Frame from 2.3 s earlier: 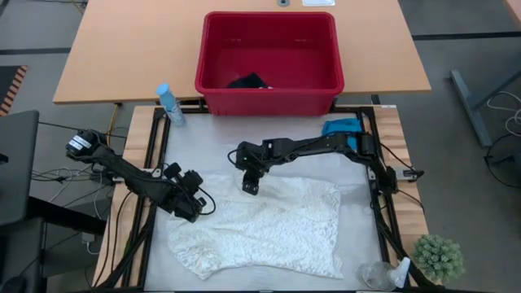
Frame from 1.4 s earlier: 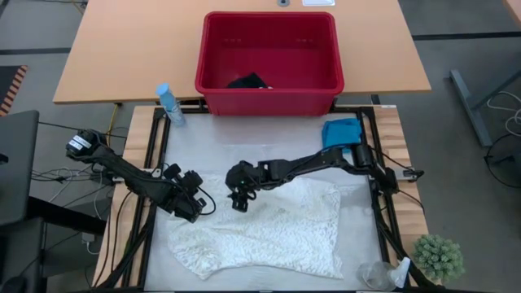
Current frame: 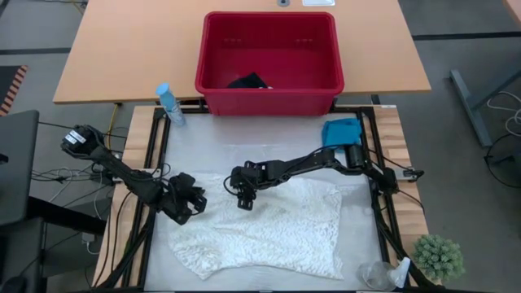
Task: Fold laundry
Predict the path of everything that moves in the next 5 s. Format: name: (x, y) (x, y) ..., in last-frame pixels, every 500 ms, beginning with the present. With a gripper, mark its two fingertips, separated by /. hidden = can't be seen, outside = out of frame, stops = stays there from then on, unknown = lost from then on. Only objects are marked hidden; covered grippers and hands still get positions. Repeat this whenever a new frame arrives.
robot's right gripper: (237, 196)/(239, 184) (261, 189)/(263, 177) (311, 197)/(317, 190) (324, 196)/(331, 190) (328, 192)/(336, 187) (323, 195)/(331, 190) (322, 199)/(328, 195) (336, 195)/(338, 193) (331, 196)/(333, 194) (333, 193)/(336, 191) (327, 191)/(328, 191)

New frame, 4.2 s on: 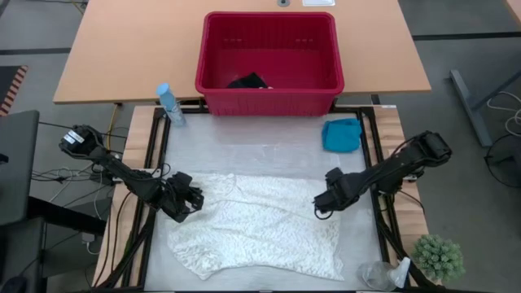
white lace shirt: (256, 224) (256, 223) (256, 223) (257, 216) (252, 203) (247, 203) stops
robot's left gripper: (196, 190)/(198, 191) (196, 190)/(199, 191) (197, 192)/(200, 192) (197, 181)/(200, 182) (195, 172)/(198, 172) (192, 172)/(195, 172) (200, 169)/(203, 170) (197, 173)/(200, 174) (197, 173)/(199, 174) (205, 170)/(207, 172) (211, 177)/(215, 185)
robot's right gripper: (342, 192)/(345, 190) (329, 192)/(331, 191) (322, 192)/(323, 192) (319, 184)/(320, 184) (315, 167)/(316, 166) (318, 163)/(320, 162) (310, 160)/(312, 158) (314, 160)/(316, 159) (321, 155)/(324, 154) (319, 154)/(321, 152) (317, 158)/(318, 156)

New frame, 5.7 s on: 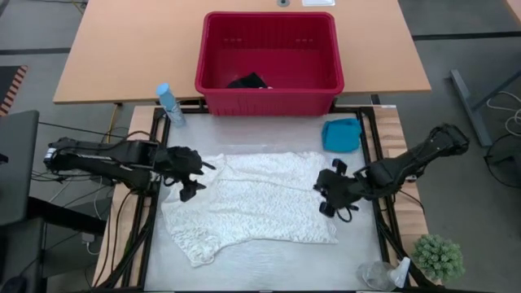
robot's left gripper: (204, 176)/(206, 188) (196, 233)/(193, 247) (181, 260)/(178, 274) (186, 247)/(183, 260) (193, 250)/(191, 263) (194, 249)/(192, 262) (191, 247)/(188, 260) (194, 248)/(191, 260) (194, 248)/(193, 255) (194, 252)/(194, 252) (193, 249)/(193, 249)
robot's right gripper: (312, 191)/(313, 188) (317, 233)/(317, 229) (314, 246)/(314, 229) (313, 246)/(314, 228) (316, 248)/(316, 230) (321, 251)/(320, 233) (322, 251)/(321, 233) (322, 249)/(322, 232) (322, 244)/(322, 232) (321, 240)/(321, 240) (324, 245)/(324, 244)

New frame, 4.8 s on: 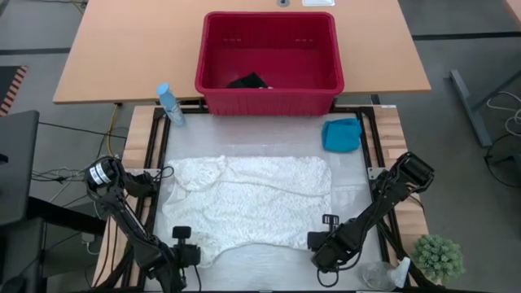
white lace shirt: (247, 206) (247, 205) (247, 197) (247, 190) (247, 187) stops
robot's left gripper: (192, 252)/(192, 252) (193, 234)/(193, 234) (194, 205)/(194, 205) (188, 184)/(188, 184) (185, 174)/(185, 174) (190, 170)/(190, 170) (193, 166)/(193, 166) (187, 158)/(191, 165) (188, 154)/(195, 161) (192, 193)/(197, 201) (196, 202)/(201, 210)
robot's right gripper: (323, 244)/(323, 244) (324, 240)/(324, 240) (323, 216)/(323, 216) (323, 204)/(323, 203) (321, 190)/(321, 189) (321, 179)/(321, 178) (320, 177)/(321, 174) (318, 174)/(322, 167) (288, 180)/(290, 169) (261, 193)/(263, 183) (298, 210)/(298, 207)

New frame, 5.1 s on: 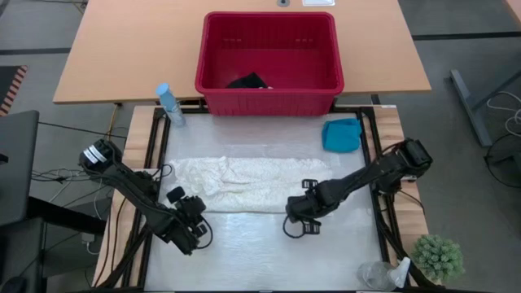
robot's left gripper: (197, 202)/(201, 209) (195, 199)/(195, 199) (194, 196)/(194, 196) (194, 196)/(194, 196) (193, 197)/(193, 197) (194, 199)/(194, 199) (193, 200)/(193, 200) (190, 200)/(190, 200) (185, 198)/(185, 198) (199, 204)/(199, 204) (201, 182)/(201, 183)
robot's right gripper: (303, 211)/(303, 209) (310, 213)/(310, 212) (316, 215)/(316, 215) (328, 219)/(328, 218) (331, 215)/(331, 215) (322, 213)/(322, 213) (319, 211)/(319, 210) (332, 205)/(332, 204) (332, 202)/(332, 202) (293, 194)/(294, 193) (271, 174)/(272, 173)

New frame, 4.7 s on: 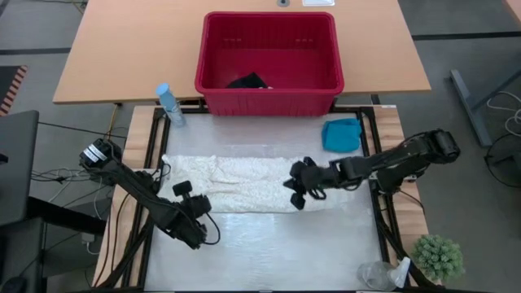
robot's left gripper: (201, 201)/(201, 201) (196, 173)/(196, 173) (197, 172)/(197, 172) (195, 175)/(195, 176) (186, 166)/(186, 167) (180, 161)/(180, 161) (180, 161)/(181, 162) (181, 161)/(181, 161) (181, 161)/(181, 161) (180, 161)/(180, 161) (170, 176)/(175, 182)
robot's right gripper: (282, 185)/(283, 183) (268, 187)/(268, 186) (287, 191)/(287, 190) (291, 192)/(291, 190) (249, 178)/(249, 172) (210, 194)/(208, 180) (209, 199)/(206, 187) (210, 199)/(207, 188) (211, 195)/(209, 188) (213, 190)/(213, 189) (215, 183)/(215, 182)

